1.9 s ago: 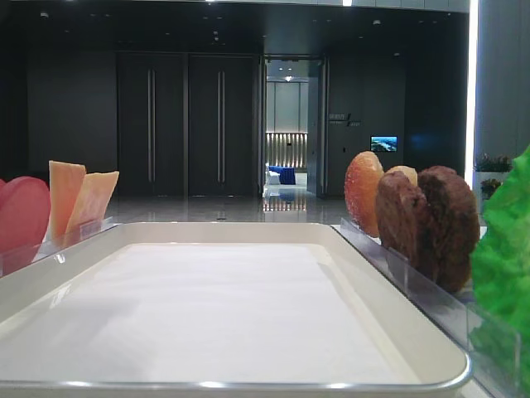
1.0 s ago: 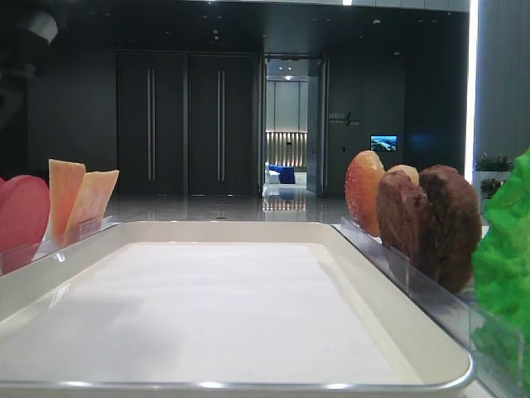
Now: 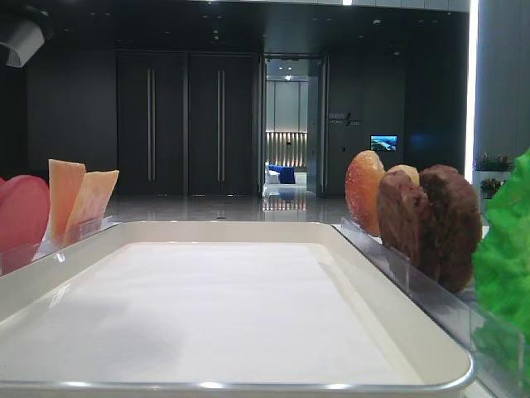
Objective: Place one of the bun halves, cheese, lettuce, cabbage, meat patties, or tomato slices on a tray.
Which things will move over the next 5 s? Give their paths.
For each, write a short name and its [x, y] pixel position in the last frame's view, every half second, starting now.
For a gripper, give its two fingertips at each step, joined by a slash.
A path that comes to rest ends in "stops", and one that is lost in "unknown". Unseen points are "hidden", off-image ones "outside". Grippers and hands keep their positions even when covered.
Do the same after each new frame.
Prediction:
toasted bun half: hidden hidden hidden hidden hidden [65, 112] [118, 143] [170, 174] [218, 216] [230, 246] [232, 246]
robot's left gripper: outside outside outside outside outside [10, 55]/[37, 48] [54, 60]/[79, 52] [142, 129]/[166, 120] [196, 191]/[218, 181] [207, 220]/[230, 211] [210, 220]/[233, 210]

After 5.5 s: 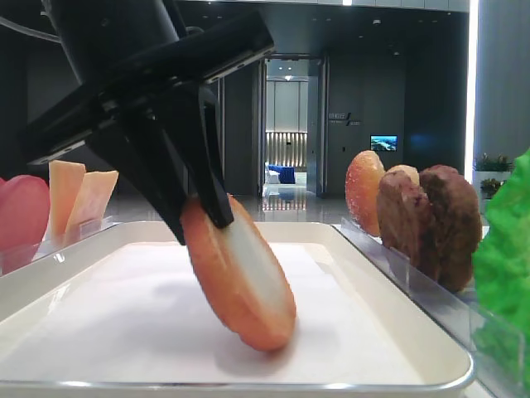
toasted bun half: [239, 272] [231, 275] [217, 281] [203, 288] [186, 324] [183, 330] stops
robot's left gripper: [212, 251]/[235, 241] [199, 256]/[227, 245] [162, 266]/[213, 247] [133, 276]/[225, 244] [95, 286]/[210, 252] [51, 251]/[167, 223] outside/[53, 164] outside/[74, 148] outside/[75, 92] outside/[48, 54] outside

